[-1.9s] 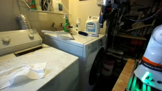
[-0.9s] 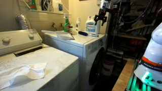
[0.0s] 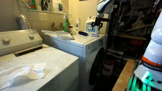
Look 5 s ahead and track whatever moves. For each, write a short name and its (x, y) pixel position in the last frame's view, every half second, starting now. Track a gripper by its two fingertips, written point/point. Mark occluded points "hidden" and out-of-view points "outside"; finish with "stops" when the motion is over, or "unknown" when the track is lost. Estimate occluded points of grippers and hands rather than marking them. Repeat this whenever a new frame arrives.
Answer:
gripper: (98, 30)/(93, 30) (98, 31)/(92, 30) (98, 33)/(92, 33) (98, 33)/(92, 33) (97, 34)/(91, 34) (96, 34)/(91, 34) (96, 34)/(90, 34) (96, 34)/(90, 34) (96, 34)/(90, 34) stops

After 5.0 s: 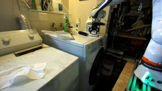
gripper: (96, 35)/(91, 35) (94, 35)/(92, 35) (92, 34)/(91, 34) (90, 34)/(89, 34) (89, 33)/(88, 33) (90, 34)/(88, 33) (91, 34)/(89, 34) (93, 34)/(90, 34) (93, 35)/(91, 34) stops

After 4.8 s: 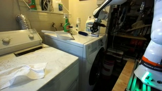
gripper: (93, 35)/(92, 34) (90, 35)/(89, 35) (90, 35)/(89, 35) (91, 36)/(88, 34) (93, 36)/(90, 35) (95, 35)/(91, 34) (98, 34)/(92, 33) (99, 34)/(93, 33) (100, 33)/(94, 33) (100, 33)/(94, 32) (98, 32)/(93, 32)

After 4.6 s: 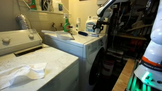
gripper: (99, 33)/(94, 32) (98, 32)/(92, 32) (97, 32)/(91, 31) (100, 32)/(94, 32) (103, 31)/(97, 32) (102, 32)/(95, 33) (100, 33)/(94, 33) (99, 33)/(93, 33) (97, 34)/(93, 34) (96, 34)/(93, 34) (96, 24)/(93, 24)

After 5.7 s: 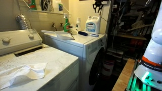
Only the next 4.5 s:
gripper: (98, 12)/(96, 12) (100, 14)/(98, 14) (101, 15)/(99, 15) (101, 16)/(99, 16) (101, 16)/(99, 16) (101, 16)/(99, 16) (102, 16)/(99, 16) (103, 16)/(97, 16) (103, 14)/(97, 14) (104, 8)/(98, 8)

